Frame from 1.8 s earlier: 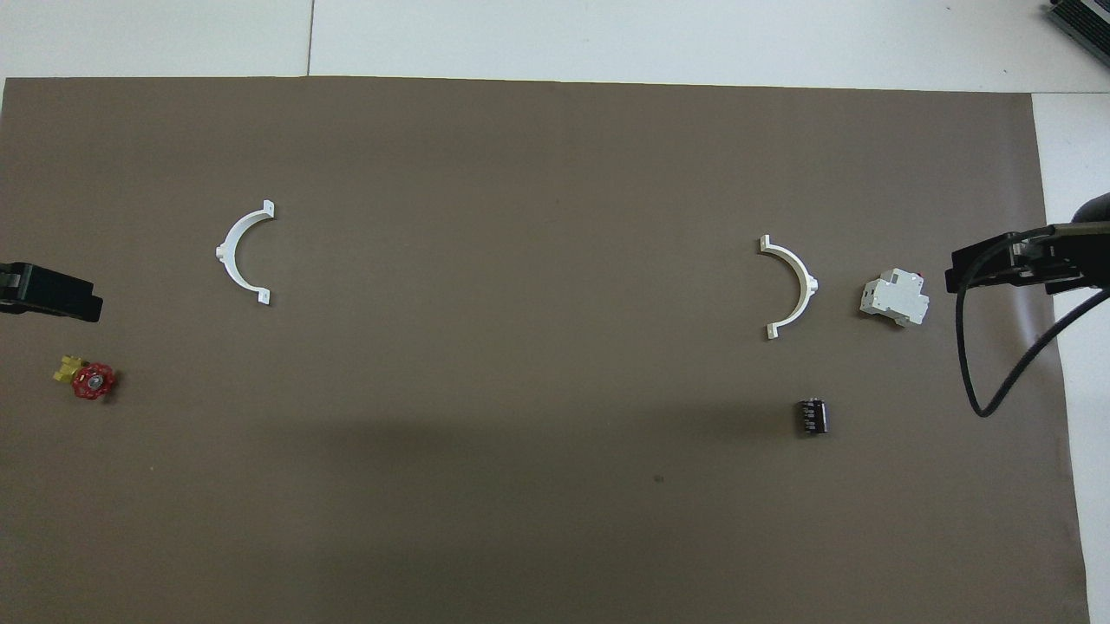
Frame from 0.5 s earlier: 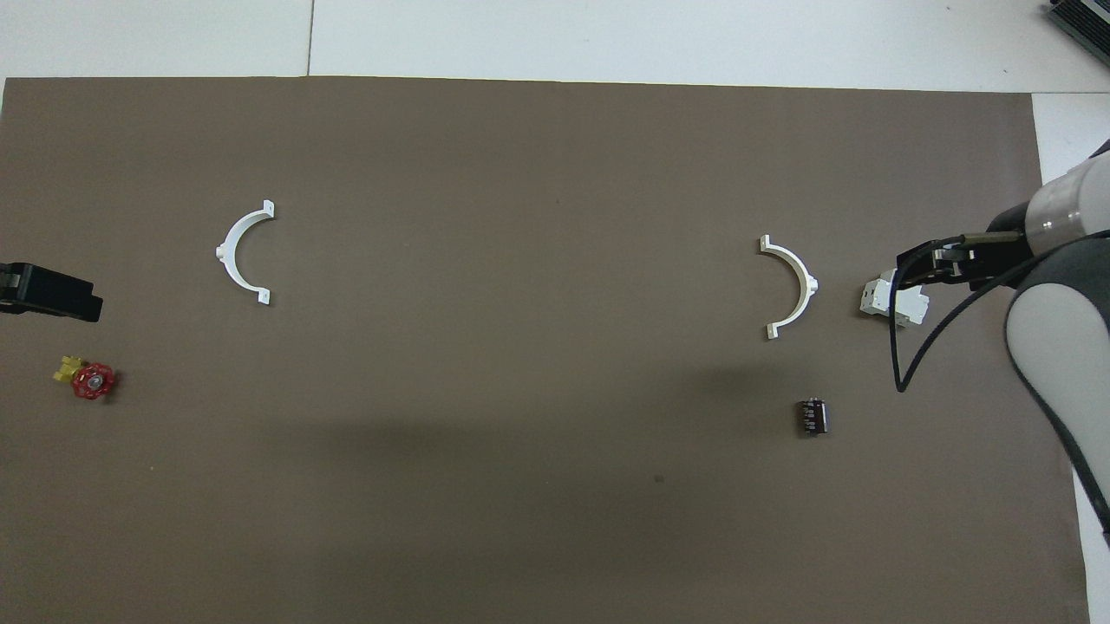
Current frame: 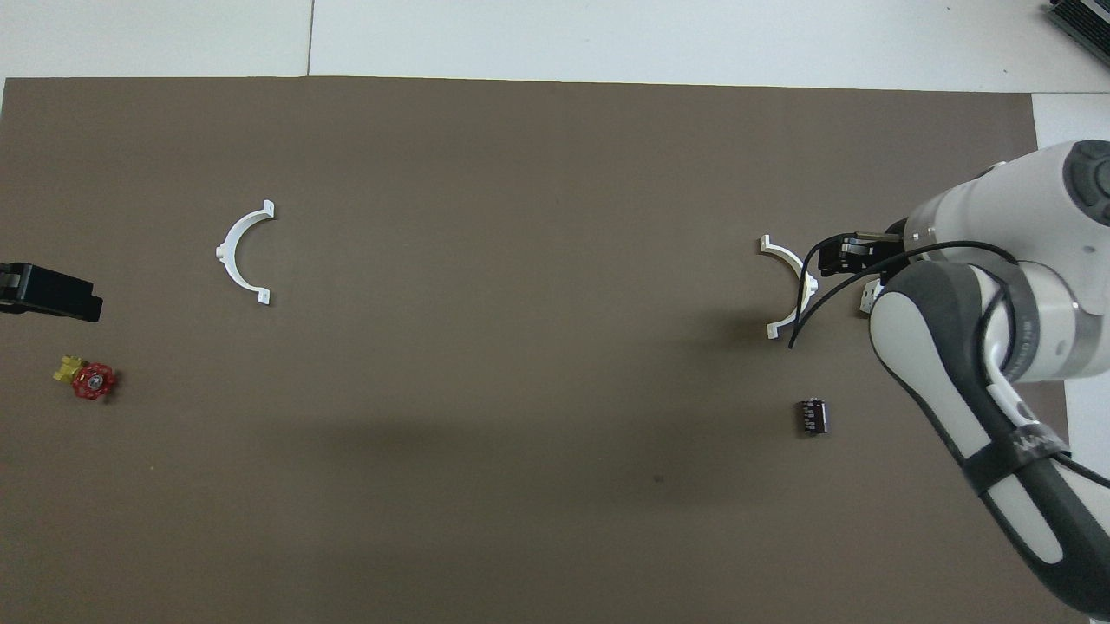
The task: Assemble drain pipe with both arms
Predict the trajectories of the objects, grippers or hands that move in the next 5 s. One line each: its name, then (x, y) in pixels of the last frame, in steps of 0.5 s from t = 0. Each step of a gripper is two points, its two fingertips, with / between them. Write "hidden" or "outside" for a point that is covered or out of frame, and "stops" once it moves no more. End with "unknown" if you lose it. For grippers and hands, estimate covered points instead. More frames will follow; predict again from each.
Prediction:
white half-ring pipe clamp: (789, 286) (789, 286) (789, 286) (791, 287) (785, 293) (745, 288) (626, 294) (546, 293) (510, 299) (504, 305) (503, 306)
robot's left gripper: (87, 308)/outside (87, 308)/outside (87, 308)/outside (87, 308)/outside (87, 308)/outside (87, 308)/outside (87, 308)/outside (87, 308)/outside (87, 310)/outside (92, 316)/outside (113, 297)/(15, 290)
robot's right gripper: (882, 274)/(827, 266) (840, 287)/(794, 273) (830, 305)/(787, 290) (813, 301)/(805, 298) (807, 305)/(802, 304) (766, 301)/(761, 299) (661, 306)/(656, 304) (551, 311)/(546, 309) (527, 325)/(522, 323) (524, 321)/(519, 319) (542, 328)/(502, 310)

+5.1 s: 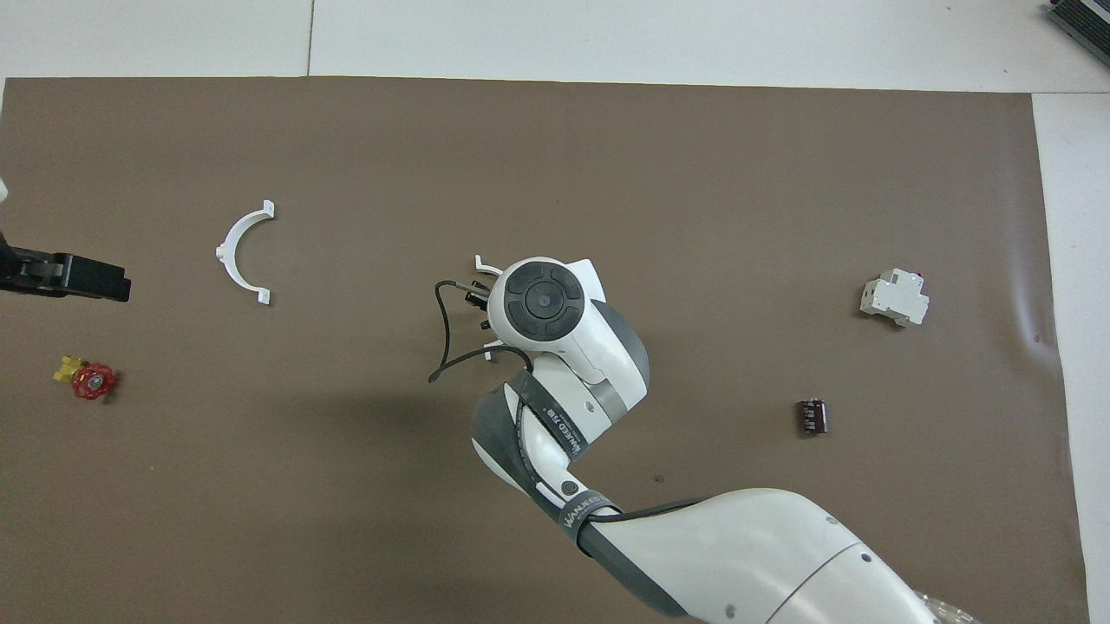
white half-ring pipe clamp: (245, 253) (245, 253) (245, 253) (245, 253) (245, 253) (246, 252) (271, 250) (339, 250) (404, 279) (443, 308) (458, 310)
robot's left gripper: (117, 289)/(21, 282) (175, 256)/(94, 251) (206, 234)/(135, 231) (239, 237)/(186, 234) (243, 247)/(202, 246) (237, 248)/(217, 248) (245, 241)/(232, 241) (322, 245)/(309, 245) (391, 278)/(377, 279) (429, 307)/(415, 308) (443, 311)/(430, 312)
robot's right gripper: (544, 326)/(498, 305) (622, 279)/(568, 258) (767, 242)/(700, 225) (883, 245)/(801, 230) (988, 289)/(898, 285) (1055, 296)/(966, 298) (1055, 298)/(965, 300) (1053, 263)/(963, 266) stops

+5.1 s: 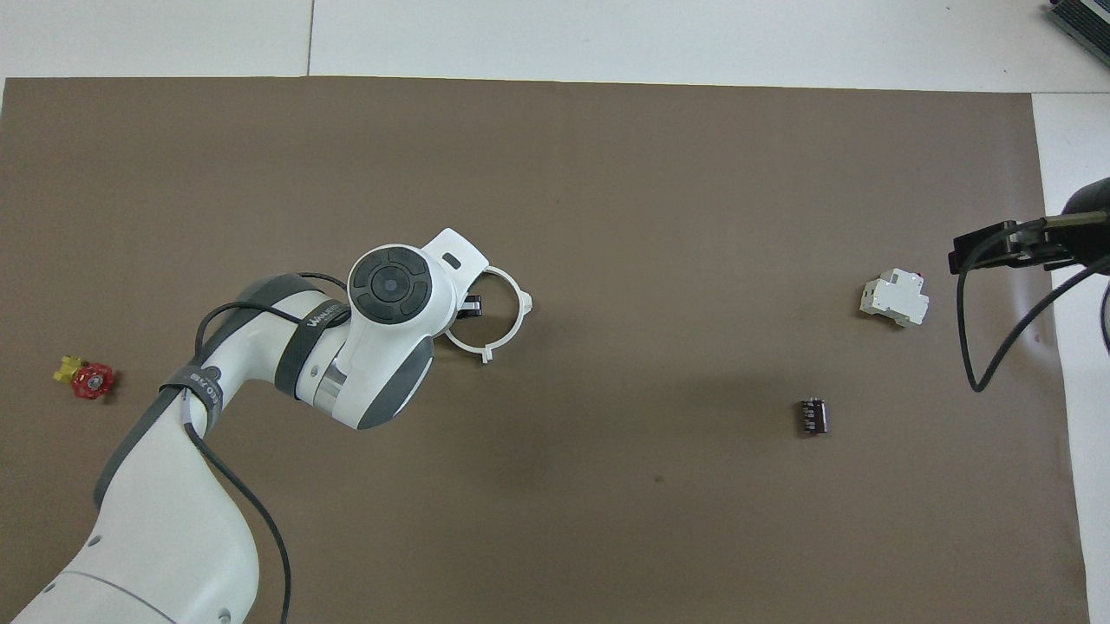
robot's left gripper: (445, 310)/(432, 311) (446, 312)/(433, 312) (448, 308)/(435, 309) (448, 307)/(435, 308) (448, 306)/(435, 307) (455, 305)/(428, 307) (471, 298)/(411, 302) (407, 246)/(341, 256) (320, 259)/(249, 258) (174, 290)/(91, 284) (83, 283)/outside
robot's right gripper: (1050, 258)/(959, 261) (1049, 257)/(959, 261) (1050, 257)/(959, 261) (1039, 256)/(949, 261) stops

